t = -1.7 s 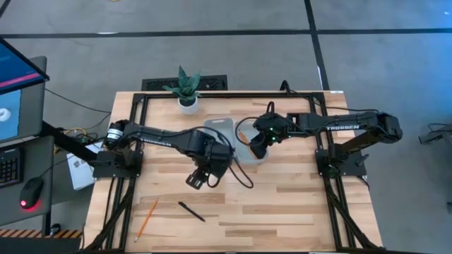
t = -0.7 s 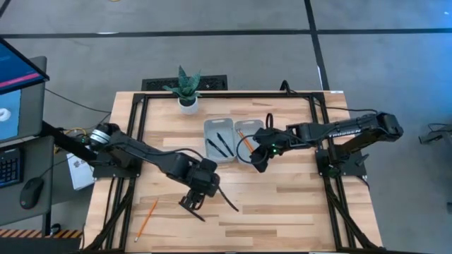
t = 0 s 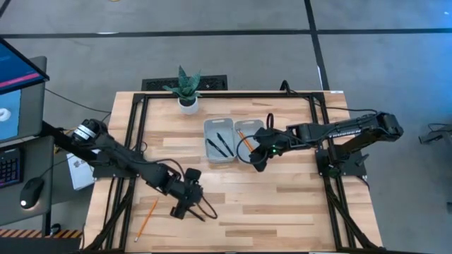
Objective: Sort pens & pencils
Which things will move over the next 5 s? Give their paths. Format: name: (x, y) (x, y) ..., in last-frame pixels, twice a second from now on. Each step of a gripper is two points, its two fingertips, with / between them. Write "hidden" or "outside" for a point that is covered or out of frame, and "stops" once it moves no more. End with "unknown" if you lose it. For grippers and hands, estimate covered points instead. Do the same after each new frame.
black pen: (191, 211) (191, 211) (191, 211) (191, 211) (191, 211) (191, 211) (192, 209) (193, 206) (195, 205) (195, 204) (199, 197)
robot's left gripper: (200, 194)/(196, 204) (193, 200)/(189, 210) (189, 202)/(185, 212) (187, 201)/(182, 211) (188, 202)/(184, 212) (188, 198)/(185, 209) (187, 200)/(185, 205) (186, 201)/(186, 203) (188, 201)/(187, 203) (188, 200)/(187, 202) (193, 195)/(192, 197)

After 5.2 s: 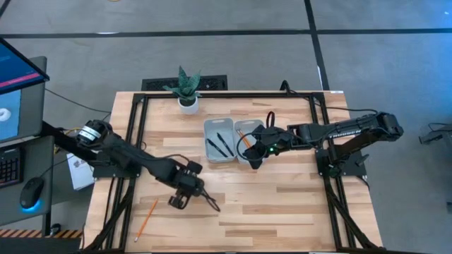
black pen: (202, 193) (208, 170) (214, 147) (218, 142) (220, 143) stops
robot's left gripper: (194, 189)/(193, 191) (202, 168)/(201, 170) (205, 141)/(204, 143) (211, 131)/(210, 133) (214, 137)/(213, 138) (216, 137)/(214, 138) (219, 136)/(217, 138) (219, 134)/(216, 137) (219, 119)/(219, 124) (196, 121)/(198, 126) (168, 142)/(171, 146)
robot's right gripper: (243, 154)/(245, 151) (243, 155)/(245, 152) (243, 150)/(245, 147) (243, 142)/(245, 139) (242, 139)/(245, 135) stops

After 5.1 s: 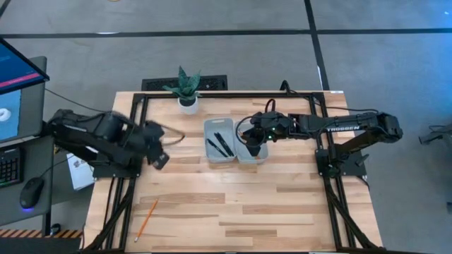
orange pencil: (146, 220) (146, 220) (146, 220) (146, 220) (146, 220) (146, 220) (146, 220) (147, 220) (148, 220) (150, 218) (156, 212)
robot's left gripper: (161, 149)/(165, 152) (149, 177)/(153, 182) (148, 199)/(155, 203) (154, 206)/(160, 210) (146, 209)/(154, 213) (147, 208)/(155, 212) (147, 209)/(155, 213) (151, 210)/(154, 212) (155, 209)/(156, 210) (156, 208)/(156, 209) (164, 203)/(165, 204)

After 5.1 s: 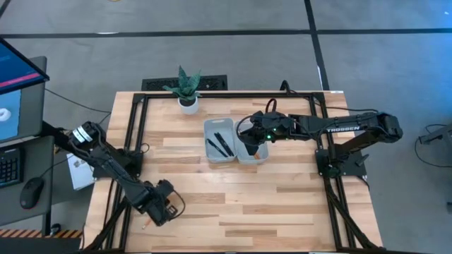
orange pencil: (157, 211) (166, 203) (173, 183) (181, 163) (193, 146) (207, 140) (216, 145) (222, 150) (227, 150) (231, 146) (235, 144)
robot's left gripper: (166, 202)/(167, 202) (174, 196)/(175, 197) (176, 184)/(176, 184) (190, 165)/(190, 166) (203, 144)/(203, 145) (216, 149)/(216, 149) (224, 154)/(223, 154) (229, 160)/(228, 160) (232, 159)/(231, 160) (235, 155)/(234, 156) (239, 153)/(238, 154)
robot's right gripper: (238, 137)/(241, 134) (238, 137)/(241, 134) (238, 137)/(241, 134) (238, 137)/(241, 134) (238, 137)/(241, 136) (231, 128)/(233, 128) (231, 127)/(233, 127) (230, 123)/(232, 125) (229, 126)/(231, 128) stops

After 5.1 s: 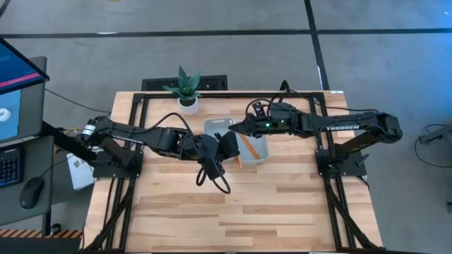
orange pencil: (235, 144) (235, 143) (236, 143) (239, 141) (243, 134) (247, 131) (250, 133) (252, 136) (254, 139) stops
robot's left gripper: (239, 152)/(238, 153) (239, 152)/(238, 153) (239, 152)/(238, 152) (237, 147)/(236, 148) (221, 138)/(221, 140) (204, 107)/(204, 109) (194, 113)/(195, 114) (188, 112)/(188, 114) stops
robot's right gripper: (229, 128)/(231, 129) (229, 128)/(230, 128) (230, 128)/(230, 129) (232, 127)/(233, 127) (236, 120)/(237, 120) (242, 114)/(243, 114) (241, 116)/(242, 115) (239, 127)/(241, 125) (243, 132)/(245, 130) stops

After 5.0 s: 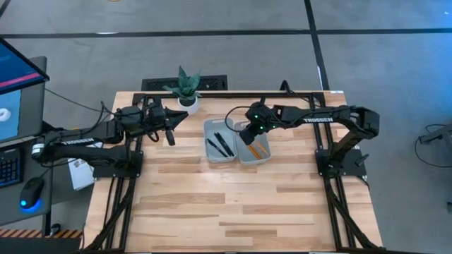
robot's left gripper: (188, 112)/(188, 113) (188, 114)/(188, 115) (188, 114)/(188, 115) (188, 114)/(188, 115) (187, 113)/(188, 114) (185, 110)/(186, 111) (163, 100)/(164, 101) (158, 105)/(159, 106) (156, 110)/(156, 111) (162, 115)/(163, 116) (166, 120)/(167, 121)
robot's right gripper: (244, 132)/(245, 130) (242, 131)/(244, 129) (242, 136)/(244, 134) (242, 138)/(244, 136) (240, 135)/(244, 131) (254, 96)/(258, 90) (292, 89)/(295, 82) (299, 102)/(302, 96) (300, 110)/(303, 104) (298, 115)/(300, 109) (294, 117)/(296, 112)

